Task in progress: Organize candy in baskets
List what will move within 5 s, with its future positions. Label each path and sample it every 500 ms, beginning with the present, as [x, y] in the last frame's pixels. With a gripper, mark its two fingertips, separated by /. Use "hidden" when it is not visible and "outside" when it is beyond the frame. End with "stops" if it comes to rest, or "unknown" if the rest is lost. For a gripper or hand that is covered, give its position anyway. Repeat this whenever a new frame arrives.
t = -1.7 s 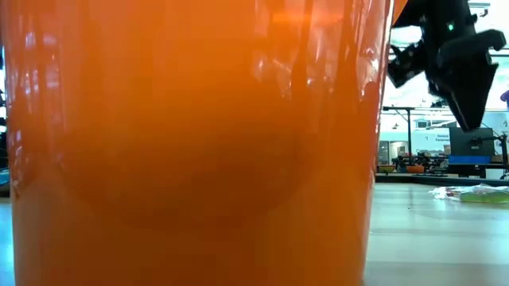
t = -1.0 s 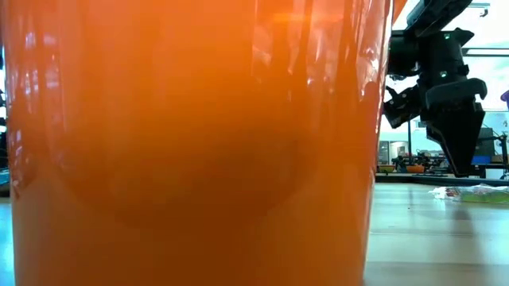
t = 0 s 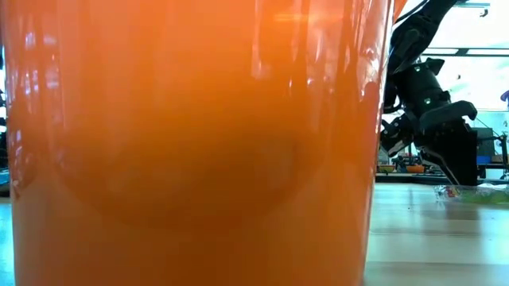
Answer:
red candy in clear wrapper: [457, 191] [459, 191] [437, 170] hidden hidden hidden hidden hidden hidden hidden hidden
black robot gripper: [472, 192]/[462, 191] [469, 188]/[464, 187] [436, 170]/[433, 168] outside outside outside outside outside outside outside [480, 176]/[468, 176]

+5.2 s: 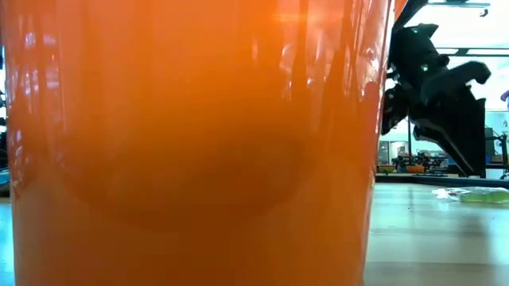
green candy in clear wrapper: [480, 195] [481, 194] [482, 193] [483, 192] [475, 185] [429, 152] [372, 114] hidden hidden hidden hidden
black robot gripper: [480, 176]/[468, 176] [476, 182]/[465, 182] [472, 189]/[463, 188] [468, 196]/[460, 195] [460, 190]/[454, 189] [427, 166]/[423, 165] outside outside outside outside outside

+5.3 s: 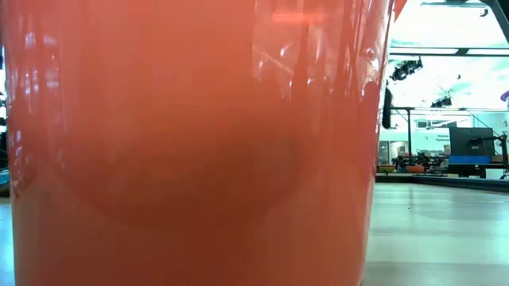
yellow candy in clear wrapper: hidden hidden hidden hidden hidden hidden hidden hidden hidden [501, 170] [449, 149]
black robot gripper: outside [468, 147]/[464, 146] [502, 144]/[498, 144] outside outside outside outside outside outside [507, 171]/[507, 168] [454, 151]/[452, 149]

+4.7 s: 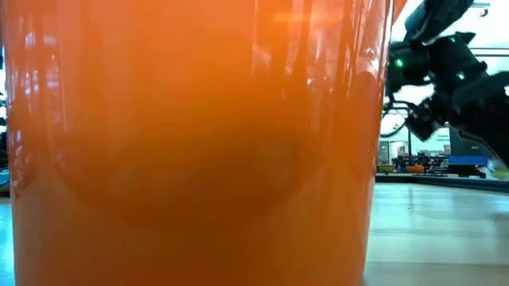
yellow candy in clear wrapper: [501, 170] [414, 135] hidden hidden hidden hidden hidden hidden hidden hidden hidden
black robot gripper: [507, 171]/[507, 168] [417, 137]/[414, 136] outside outside outside outside outside outside outside outside outside

